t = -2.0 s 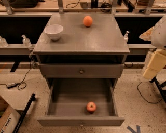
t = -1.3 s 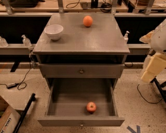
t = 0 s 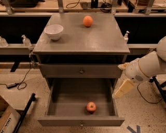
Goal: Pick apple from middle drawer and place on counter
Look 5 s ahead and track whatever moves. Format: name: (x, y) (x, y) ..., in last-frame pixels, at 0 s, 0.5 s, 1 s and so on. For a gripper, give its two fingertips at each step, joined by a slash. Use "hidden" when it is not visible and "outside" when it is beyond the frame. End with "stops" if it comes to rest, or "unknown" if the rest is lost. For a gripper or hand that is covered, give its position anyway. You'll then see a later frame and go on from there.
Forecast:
robot gripper with yellow fingers: (114, 97)/(119, 66) (111, 99)/(117, 69) (108, 101)/(116, 72) (103, 102)/(111, 76) (100, 103)/(109, 78) (97, 104)/(106, 80) (90, 107)/(100, 85) (90, 109)/(99, 87) (89, 110)/(99, 89) (88, 112)/(98, 92) (86, 112)/(96, 92)

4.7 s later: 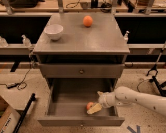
red apple: (91, 107) (91, 107) (91, 107) (91, 107) (92, 105) (92, 103) (94, 95) (96, 83) (98, 72) (98, 57) (98, 55)
robot gripper with yellow fingers: (88, 112)/(98, 92) (86, 112)/(96, 93) (85, 112)/(96, 95) (87, 111)/(97, 97) (88, 110)/(96, 98) (88, 107)/(95, 98) (90, 100)/(95, 90) (92, 89)/(97, 78) (94, 79)/(99, 66) (94, 65)/(98, 50) (93, 63)/(98, 48)

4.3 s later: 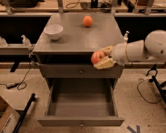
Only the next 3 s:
red apple: (99, 58) (98, 56) (95, 48) (91, 39) (89, 33) (90, 32) (91, 32)
robot gripper with yellow fingers: (94, 66)/(99, 51) (93, 64)/(98, 49) (90, 56)/(95, 41) (86, 46)/(92, 33) (85, 40)/(91, 28) (86, 38)/(91, 27) (86, 38)/(92, 27)

